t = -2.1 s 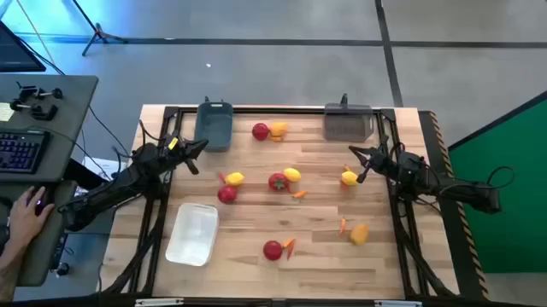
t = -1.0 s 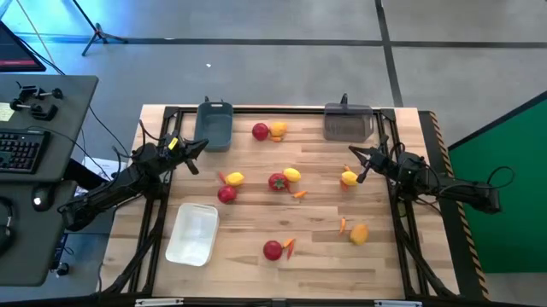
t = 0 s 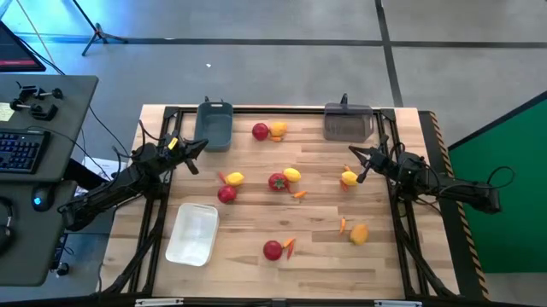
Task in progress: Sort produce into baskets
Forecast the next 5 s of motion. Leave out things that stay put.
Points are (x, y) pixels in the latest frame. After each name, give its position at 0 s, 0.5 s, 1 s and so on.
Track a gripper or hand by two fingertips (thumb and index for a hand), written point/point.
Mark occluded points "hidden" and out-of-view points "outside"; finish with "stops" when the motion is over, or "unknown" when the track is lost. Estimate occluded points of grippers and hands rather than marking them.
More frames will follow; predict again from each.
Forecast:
robot's left gripper: (208, 141)/(208, 141) (210, 144)/(210, 144) (218, 155)/(218, 155) (231, 166)/(231, 170) (236, 169)/(239, 180) (236, 171)/(239, 183) (232, 170)/(234, 180) (239, 163)/(240, 171) (218, 186)/(219, 195) (201, 216)/(201, 225) (200, 217)/(200, 225)

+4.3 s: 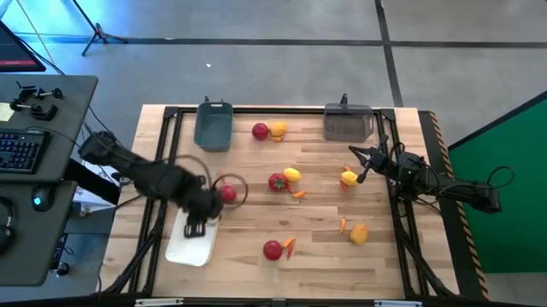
yellow lemon: (350, 178) (350, 178) (350, 178) (350, 178) (350, 178) (350, 178) (350, 178) (350, 178) hidden (351, 179) (335, 168)
robot's left gripper: (204, 209)/(204, 218) (201, 217)/(201, 225) (198, 216)/(198, 229) (205, 215)/(203, 226) (248, 196)/(248, 198) (262, 170)/(262, 170) (270, 159)/(270, 159) (275, 161)/(275, 161) (275, 161)/(275, 161) (274, 160)/(274, 160) (272, 151)/(272, 151)
robot's right gripper: (349, 147)/(349, 147) (349, 147)/(349, 147) (349, 147)/(349, 147) (349, 147)/(349, 147) (349, 147)/(349, 147) (351, 144)/(351, 144) (350, 145)/(350, 145) (345, 163)/(351, 157) (345, 177)/(352, 167) (345, 183)/(350, 172) (347, 186)/(349, 181)

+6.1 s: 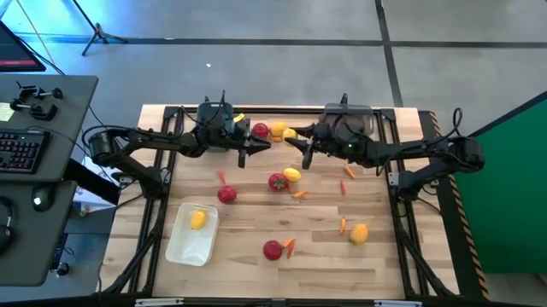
yellow lemon: (290, 136) (288, 138) (287, 140) (285, 141) (273, 145) (255, 152) (225, 187) (203, 214) hidden (204, 228) (204, 232)
robot's left gripper: (272, 144)/(272, 147) (283, 134)/(284, 147) (286, 136)/(287, 149) (287, 140)/(287, 152) (284, 142)/(283, 151) (256, 151)/(256, 160) (221, 185)/(221, 194) (201, 213)/(202, 221) (200, 218)/(205, 225) (200, 221)/(205, 230) (206, 211)/(209, 223)
robot's right gripper: (287, 136)/(289, 130) (286, 137)/(288, 130) (286, 139)/(288, 133) (282, 142)/(283, 135) (285, 139)/(289, 124) (289, 144)/(292, 133) (290, 143)/(291, 142) (290, 143)/(291, 142) (291, 144)/(291, 143) (295, 155)/(297, 150) (296, 178)/(299, 164)

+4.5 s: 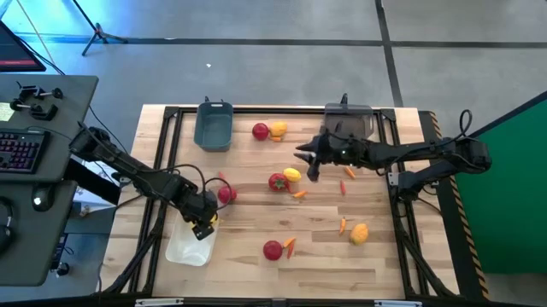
yellow lemon: (291, 175) (291, 175) (289, 172) (287, 170) (285, 167) (282, 171) (281, 171) (258, 187) (235, 202) (220, 214) (207, 226)
robot's left gripper: (200, 221)/(205, 230) (206, 211)/(209, 223) (235, 188)/(235, 198) (249, 164)/(248, 170) (254, 156)/(254, 165) (273, 162)/(273, 174) (280, 166)/(280, 176) (274, 165)/(273, 171) (239, 192)/(237, 198) (189, 232)/(189, 238) (188, 230)/(188, 237)
robot's right gripper: (295, 155)/(297, 150) (296, 178)/(299, 164) (292, 183)/(295, 170) (293, 178)/(294, 173) (287, 174)/(288, 168) (283, 177)/(284, 171) (283, 178)/(283, 172) (282, 179)/(285, 166) stops

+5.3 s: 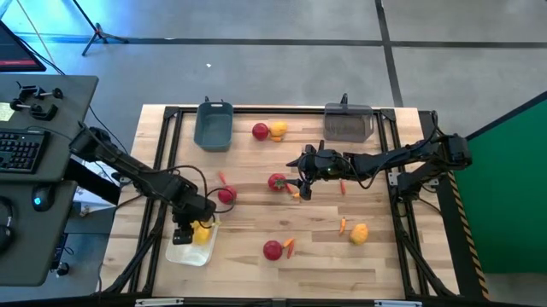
yellow lemon: (199, 234) (187, 248) (185, 253) stops
orange-yellow potato: (278, 129) (278, 129) (278, 129) (278, 129) (278, 129) (278, 129) (278, 129) (277, 129) (277, 132) (276, 137) (275, 141)
small orange carrot: (277, 139) (277, 139) (277, 139) (277, 139) (277, 139) (277, 139) (277, 139) (277, 139) (277, 144) (276, 156) (275, 168)
hand on the right: outside outside outside outside outside outside outside (297, 287)/(304, 277) (305, 284)/(308, 275) (309, 288)/(315, 279) (304, 304)/(309, 295)
robot's left gripper: (187, 229)/(186, 239) (185, 225)/(184, 236) (214, 214)/(214, 215) (215, 211)/(215, 211) (215, 205)/(215, 205) (235, 190)/(235, 190) (238, 183)/(238, 183) (239, 182)/(239, 182) (240, 178)/(240, 178) (244, 161)/(244, 161) (248, 161)/(248, 161)
robot's right gripper: (284, 180)/(286, 166) (284, 179)/(287, 165) (286, 175)/(287, 167) (286, 172)/(287, 170) (287, 163)/(290, 156) (287, 149)/(291, 138) (283, 137)/(284, 124) (281, 134)/(280, 120) (284, 134)/(284, 124) (288, 128)/(288, 127) (283, 141)/(284, 131)

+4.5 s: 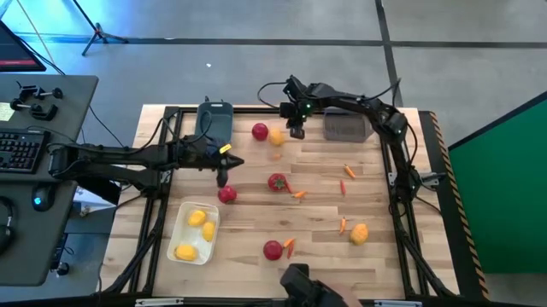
orange-yellow potato: (276, 137) (275, 141) (275, 141) (272, 142) (267, 144) (257, 150) (256, 151) (256, 149) (258, 146) (251, 154) (242, 166)
small orange carrot: (276, 156) (275, 168) (275, 168) (275, 168) (275, 168) (275, 168) hidden (275, 168) (275, 168) hidden hidden
hand on the right: (309, 288)/(315, 279) (304, 304)/(309, 295) (294, 298)/(297, 289) outside outside outside outside outside outside outside outside
robot's left gripper: (244, 161)/(244, 161) (248, 161)/(248, 161) (249, 162)/(249, 162) (250, 159)/(250, 159) (249, 151)/(250, 151) (250, 148)/(252, 154) (248, 145)/(252, 157) (249, 143)/(253, 155) (255, 142)/(259, 154) (256, 145)/(259, 153) (252, 146)/(254, 153)
robot's right gripper: (288, 128)/(288, 127) (283, 141)/(284, 131) (280, 148)/(276, 134) (282, 147)/(281, 141) (267, 148)/(266, 142) (260, 156)/(261, 149) (258, 156)/(260, 148) (258, 156)/(259, 147) (258, 156)/(260, 147) (258, 158)/(261, 147) (264, 165)/(268, 152)

